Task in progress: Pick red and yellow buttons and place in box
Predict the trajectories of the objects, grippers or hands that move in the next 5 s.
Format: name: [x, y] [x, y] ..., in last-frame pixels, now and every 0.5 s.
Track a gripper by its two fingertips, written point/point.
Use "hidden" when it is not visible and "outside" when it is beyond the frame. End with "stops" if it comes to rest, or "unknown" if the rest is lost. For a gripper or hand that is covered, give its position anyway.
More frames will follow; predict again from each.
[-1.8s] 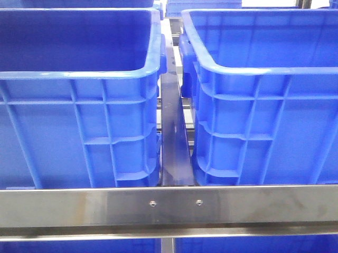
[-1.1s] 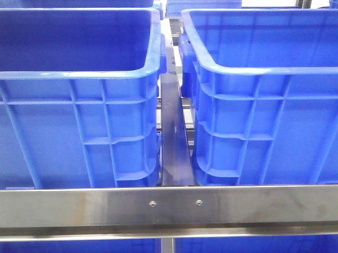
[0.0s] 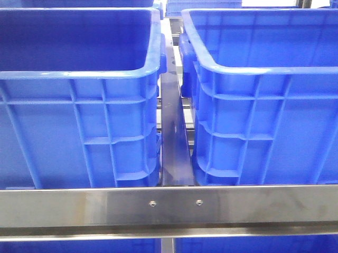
yellow push button: hidden hidden hidden hidden hidden hidden [73, 17] [137, 15] [163, 17] [167, 18] [167, 19]
left gripper: outside [0, 53]/[24, 51] [0, 87]/[39, 84] [0, 103]/[44, 100] [11, 105]/[35, 103] [30, 66]/[49, 62] [58, 22]/[74, 16] [123, 19]/[134, 12] [148, 22]/[157, 14] [151, 22]/[160, 14] [151, 23]/[160, 15]

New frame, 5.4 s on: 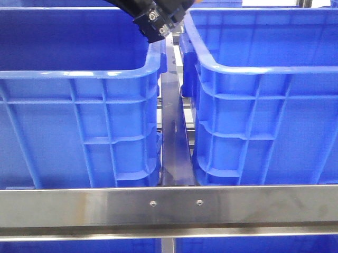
yellow push button: [167, 19] [167, 19] [167, 19] [167, 19] [166, 18] [166, 18] [209, 7] [251, 8] [272, 31] [275, 71] [275, 75]
left gripper: [151, 23]/[160, 15] [151, 23]/[160, 15] [151, 23]/[160, 15] [151, 23]/[160, 15] [151, 22]/[160, 14] [149, 23]/[161, 11] [148, 21]/[163, 4] [147, 20]/[164, 0] stops
right gripper: outside outside [205, 16]/[205, 0] [197, 12]/[196, 0] [191, 8]/[187, 0] [190, 7]/[186, 0] outside outside [281, 16]/[268, 15] [283, 54]/[266, 53] [283, 58]/[264, 57]

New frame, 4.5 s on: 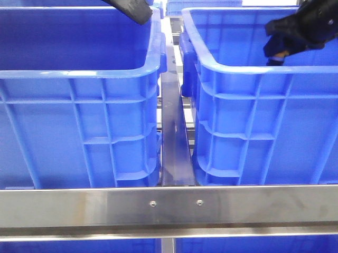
left gripper: [147, 20]/[164, 0] [147, 20]/[164, 0] [147, 20]/[164, 0] [146, 20]/[163, 0] [145, 20]/[163, 0] [145, 21]/[163, 0] [145, 21]/[162, 0] [144, 22]/[161, 0] [58, 27]/[107, 12] [28, 35]/[82, 33] [40, 76]/[92, 75]
right gripper: [283, 54]/[266, 53] [283, 58]/[264, 57] [283, 60]/[261, 59] [282, 53]/[259, 52] [280, 43]/[259, 41] outside outside outside outside outside outside

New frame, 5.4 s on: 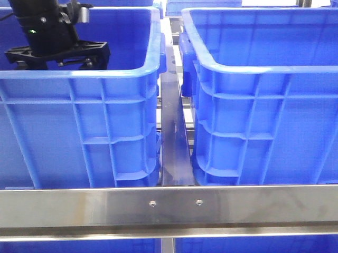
red push button: hidden hidden hidden [86, 63] [97, 19] [139, 1] [171, 12] stops
left gripper: [44, 103]/[95, 99] [52, 102]/[95, 98] [64, 97]/[87, 94] [67, 70]/[90, 65] [81, 23]/[102, 18] [129, 0]/[144, 0] [154, 18]/[164, 8] [153, 18]/[164, 8] [153, 18]/[164, 8] [153, 18]/[164, 8] [151, 20]/[165, 5]
right gripper: outside outside outside outside outside outside outside outside [206, 3]/[206, 0] [199, 2]/[196, 0] [193, 1]/[189, 0]

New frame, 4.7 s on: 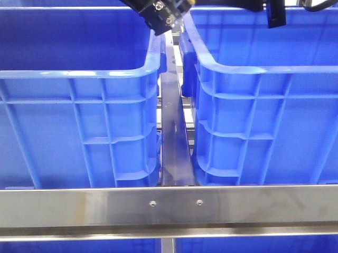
red push button: [171, 12] [172, 10] [202, 2] [268, 8] [289, 41] [300, 67] [298, 75] stops
left gripper: [154, 17]/[164, 8] [148, 22]/[166, 2] stops
right gripper: [193, 2]/[190, 0] [193, 1]/[189, 0] outside outside outside [305, 51]/[289, 48] [301, 63]/[283, 61] [302, 64]/[281, 61] [313, 43]/[291, 41] outside outside

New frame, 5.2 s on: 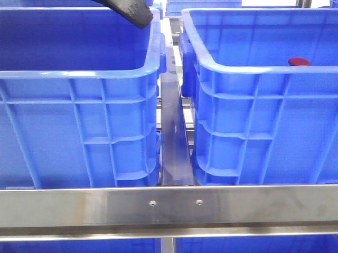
left gripper: [147, 23]/[165, 0] [116, 8]/[140, 0] [51, 2]/[87, 0] outside outside outside outside outside outside outside outside

